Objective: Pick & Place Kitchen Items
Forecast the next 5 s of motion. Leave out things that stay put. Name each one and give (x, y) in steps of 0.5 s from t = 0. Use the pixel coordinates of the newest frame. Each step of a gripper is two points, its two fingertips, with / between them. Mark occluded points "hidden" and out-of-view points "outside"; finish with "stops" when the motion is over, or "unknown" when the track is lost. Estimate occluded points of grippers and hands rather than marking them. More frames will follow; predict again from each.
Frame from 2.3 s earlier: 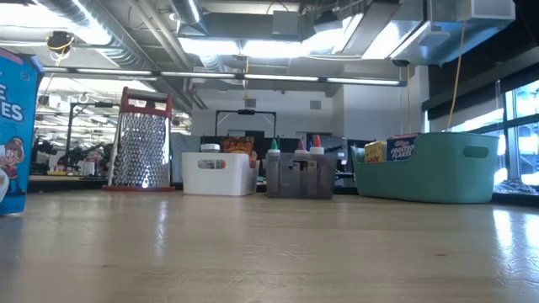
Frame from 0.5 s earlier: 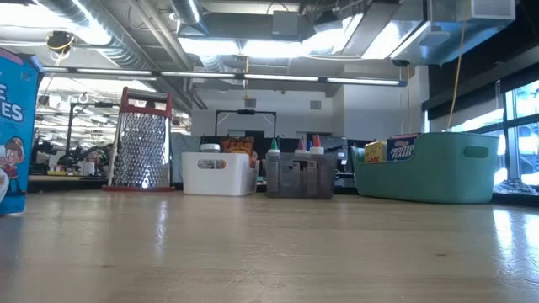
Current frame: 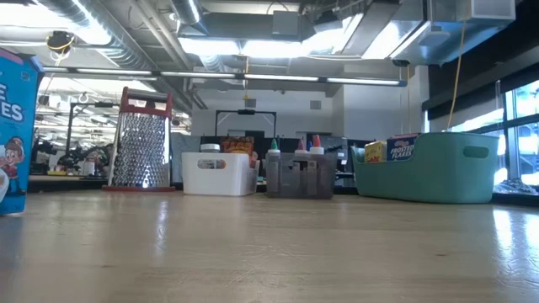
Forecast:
small brown jar: hidden hidden hidden (197, 61) (215, 107) (230, 145) (229, 156) (229, 164) hidden hidden hidden
robot's left gripper: outside outside outside (200, 56)/(194, 67) (217, 108)/(208, 116) (223, 124)/(214, 132) (223, 131)/(213, 138) (228, 137)/(217, 145) (227, 134)/(214, 142) (232, 125)/(218, 136) (220, 44)/(214, 60)

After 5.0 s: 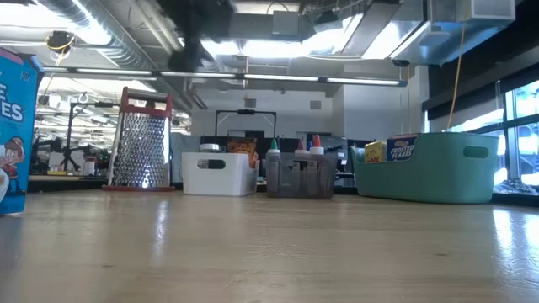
robot's left gripper: (220, 44)/(214, 60) outside/(176, 5) outside outside outside outside (17, 34)/outside (26, 36)/outside (49, 54)/outside (39, 42)/outside (33, 68)/outside
robot's right gripper: outside outside outside outside outside outside outside outside outside/(281, 4) outside/(277, 2) outside/(277, 2)

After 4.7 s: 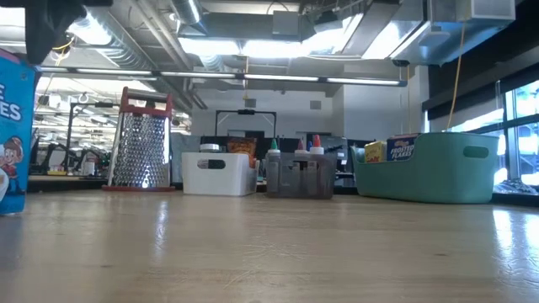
blue Rice Krispies box: (9, 132) (9, 132) (9, 132) (9, 132) (9, 132) (22, 118) (54, 84) (87, 49) (145, 28) (202, 7) (214, 3)
robot's left gripper: (34, 63)/outside (35, 59)/outside (28, 56)/outside (18, 60)/outside (11, 78)/outside (1, 79)/outside (20, 77)/outside (97, 5)/(64, 10) outside outside outside
robot's right gripper: outside/(277, 2) outside/(277, 2) outside/(275, 0) outside/(274, 0) outside/(274, 0) outside/(274, 0) outside outside outside outside outside

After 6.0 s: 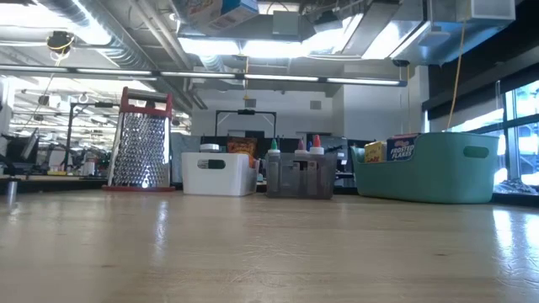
blue Rice Krispies box: (214, 3) (223, 1) (241, 8) (303, 19) (315, 31) (333, 54) (355, 80) (373, 104) (374, 123) (374, 142) (376, 155)
robot's right gripper: outside outside outside outside (311, 9)/(321, 8) (326, 28)/(333, 27) (390, 48)/(397, 47) (365, 93)/(376, 89) (361, 115)/(373, 112) (361, 127)/(374, 125) (364, 140)/(376, 137)

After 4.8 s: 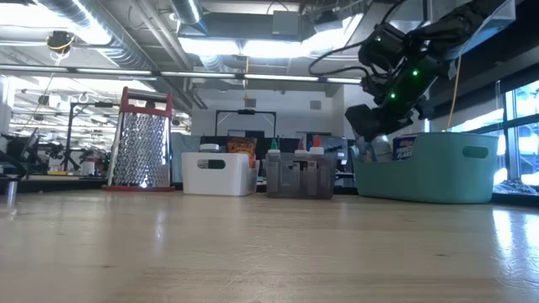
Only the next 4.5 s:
blue Rice Krispies box: (375, 154) (378, 157) (381, 160) stops
robot's right gripper: (362, 134)/(374, 131) (361, 140)/(378, 136) (344, 119)/(360, 113) (292, 23)/(296, 41) outside outside outside outside outside outside

